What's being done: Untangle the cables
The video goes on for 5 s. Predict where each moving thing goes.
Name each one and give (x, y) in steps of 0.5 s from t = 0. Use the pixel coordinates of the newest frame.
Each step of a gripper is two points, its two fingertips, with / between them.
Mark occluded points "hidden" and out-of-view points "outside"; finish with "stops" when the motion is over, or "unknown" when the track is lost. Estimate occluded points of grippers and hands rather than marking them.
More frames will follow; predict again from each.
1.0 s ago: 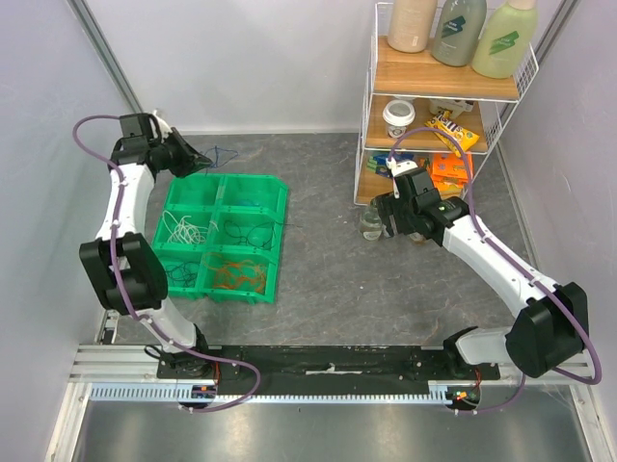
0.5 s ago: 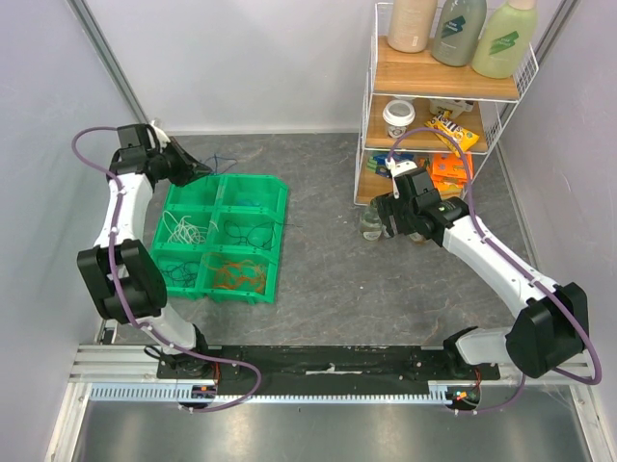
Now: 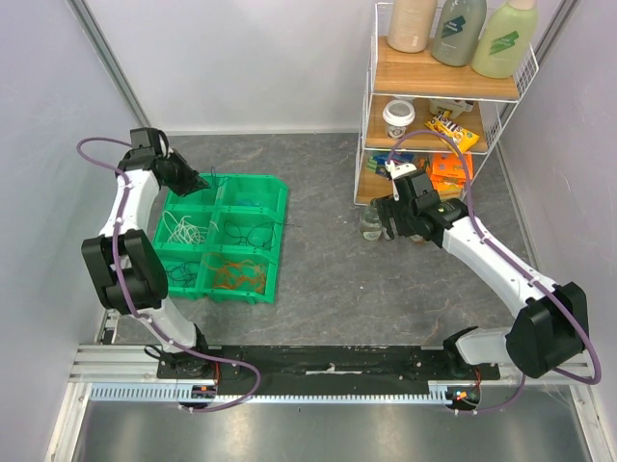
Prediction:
green compartment tray: (218, 237) (218, 237) (218, 237) (220, 237) (235, 238) (243, 242) (245, 243) (245, 243) (245, 243) (245, 243) (235, 239)
thin dark blue cable: (216, 181) (218, 175) (257, 180) (279, 187) (297, 213) (313, 207) (306, 200) (298, 202) (285, 200) (254, 197) (227, 193)
robot's left gripper: (207, 184)/(207, 184) (208, 179)/(208, 179) (259, 186)/(259, 186) (279, 202)/(279, 202) (300, 232)/(300, 232) (314, 210)/(314, 210) (297, 197)/(297, 197) (294, 203)/(294, 203) (285, 200)/(285, 200) (239, 184)/(239, 184) (237, 197)/(237, 197)
robot's right gripper: (390, 229)/(418, 221) (390, 229)/(418, 220) (390, 229)/(419, 220) (394, 230)/(423, 221) (397, 239)/(426, 231) (399, 240)/(429, 231) stops

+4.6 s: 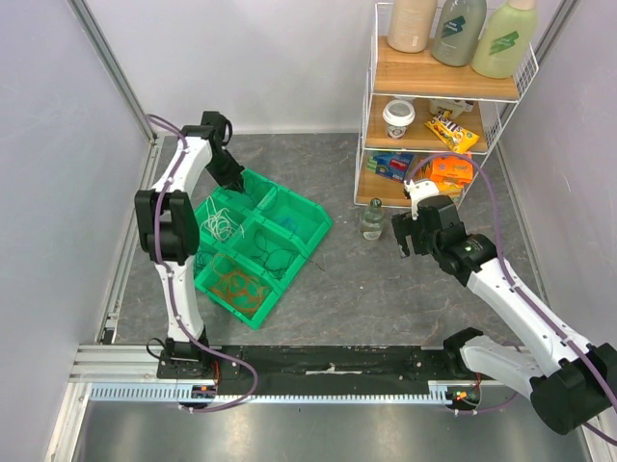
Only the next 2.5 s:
green compartment tray: (245, 243) (232, 237) (218, 232) stops
thin dark blue cable: (243, 196) (220, 192) (198, 187) (202, 186) stops
robot's left gripper: (242, 191)/(242, 191) (226, 196)/(226, 196) (188, 190)/(188, 190) (196, 179)/(210, 163) (207, 164)/(223, 147) (259, 149)/(277, 142)
robot's right gripper: (403, 240)/(433, 231) (402, 240)/(432, 229) (401, 232)/(431, 222) (404, 227)/(435, 217) (403, 223)/(435, 215) (410, 201)/(446, 199)

